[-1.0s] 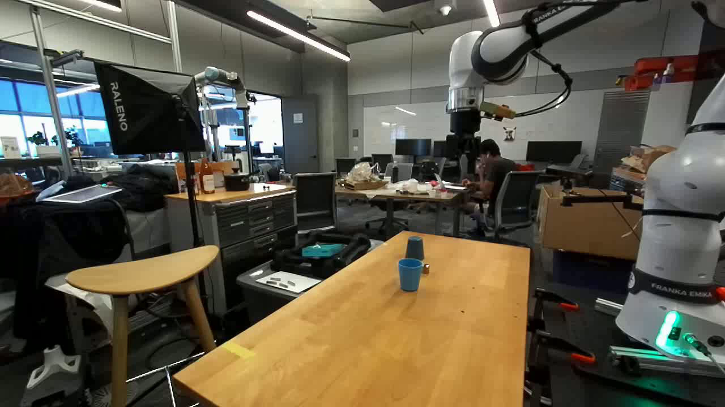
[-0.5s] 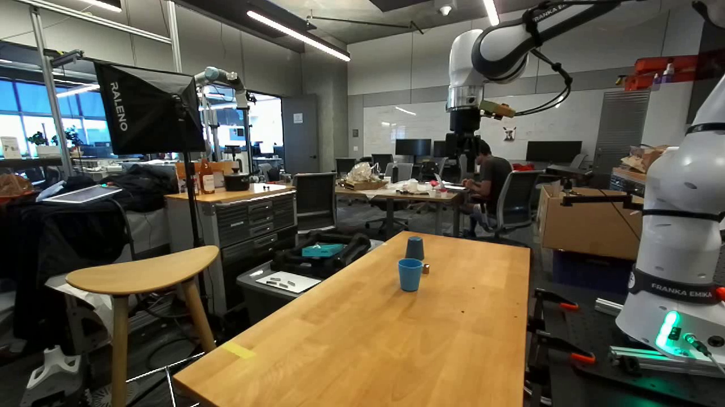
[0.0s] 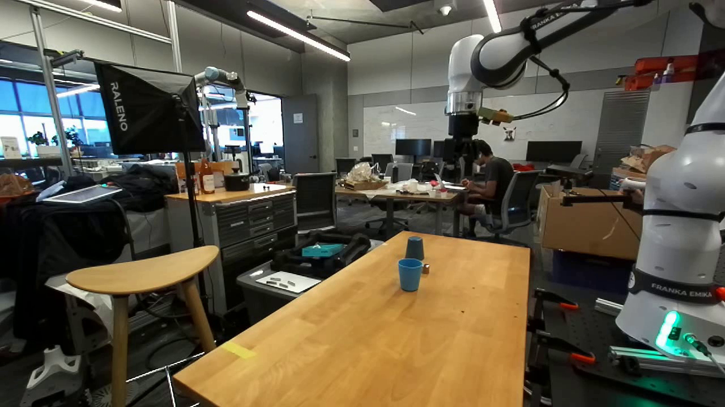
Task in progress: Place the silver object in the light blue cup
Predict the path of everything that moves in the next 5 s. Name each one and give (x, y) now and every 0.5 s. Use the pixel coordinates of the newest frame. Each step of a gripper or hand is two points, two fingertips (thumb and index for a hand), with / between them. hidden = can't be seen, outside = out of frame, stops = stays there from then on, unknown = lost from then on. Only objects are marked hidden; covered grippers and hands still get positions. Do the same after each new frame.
small silver object: (425, 268) (425, 268) (425, 268) (425, 268) (425, 268) (425, 268) (425, 268) (424, 266) (422, 256) (419, 245) (416, 243)
human hand: outside (590, 206)/(585, 211) (584, 218)/(577, 224) (583, 221)/(576, 226) (586, 227)/(580, 232) (584, 230)/(577, 235) (584, 231)/(577, 236) (586, 230)/(579, 234) (591, 219)/(585, 225) (596, 209)/(591, 215) (591, 207)/(585, 213)
gripper: (468, 176)/(453, 179) (451, 206)/(435, 211) (443, 237)/(426, 243) (433, 254)/(415, 259) (432, 259)/(414, 265) (433, 261)/(415, 267) (433, 266)/(417, 271) (428, 271)/(421, 273) (424, 264)/(418, 266) (423, 245)/(417, 246) (418, 249)/(411, 250)

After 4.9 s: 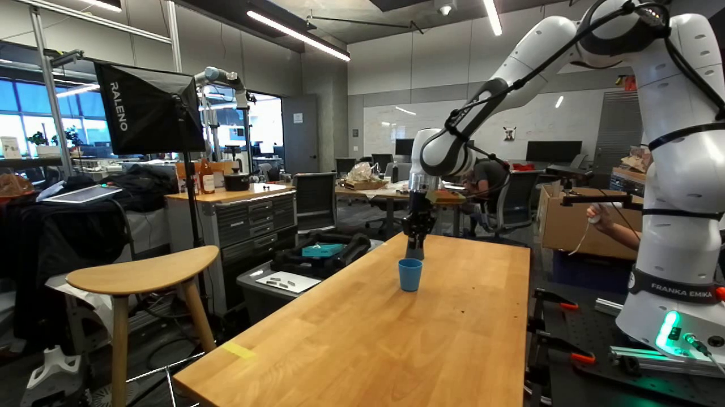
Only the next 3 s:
human hand: (592, 206)/(587, 211) (588, 211)/(582, 217) (583, 217)/(577, 222) (579, 222)/(572, 227) (577, 225)/(570, 230) (582, 211)/(575, 217) (591, 201)/(585, 208)
gripper: (419, 248)/(413, 249) (417, 256)/(411, 258) (417, 267)/(411, 269) (418, 275)/(412, 278) (416, 274)/(410, 276) (415, 271)/(407, 274) (409, 268)/(408, 269)

